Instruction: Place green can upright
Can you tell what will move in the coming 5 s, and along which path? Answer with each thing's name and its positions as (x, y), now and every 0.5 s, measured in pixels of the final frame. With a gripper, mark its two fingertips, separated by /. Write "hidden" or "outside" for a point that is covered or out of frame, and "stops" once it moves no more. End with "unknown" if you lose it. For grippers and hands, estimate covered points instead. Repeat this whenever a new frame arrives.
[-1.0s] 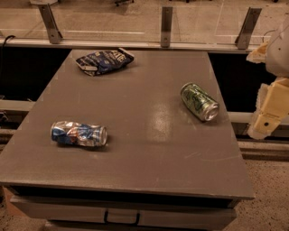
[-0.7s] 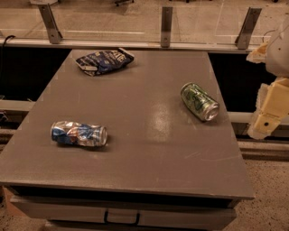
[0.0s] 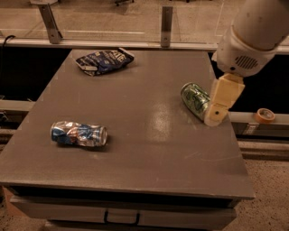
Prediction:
green can: (200, 102) (200, 102) (200, 102) (200, 102) (200, 102) (199, 101) (197, 101) (181, 89) (169, 77) (167, 71) (170, 72)
robot gripper: (211, 124)/(214, 58) (192, 115)/(203, 58) (179, 107)/(199, 60) (175, 108)/(204, 70) (177, 108)/(203, 81) (179, 106)/(200, 89) (177, 104)/(195, 89) (161, 94)/(174, 78) (148, 83)/(159, 65) (148, 76)/(152, 55) (154, 75)/(150, 55)

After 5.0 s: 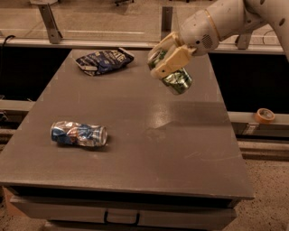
green can: (170, 72) (176, 75) (180, 79) (184, 83) (186, 87) (185, 92) (184, 93) (184, 93) (187, 92) stops
robot gripper: (154, 75)/(150, 55) (163, 76)/(159, 56) (169, 79)/(165, 59) (175, 83)/(171, 62) (179, 88)/(176, 66) (177, 94)/(173, 72) (176, 96)/(172, 73) (181, 102)/(173, 70) (195, 115)/(182, 58) (206, 102)/(198, 41) (231, 71)/(236, 2)

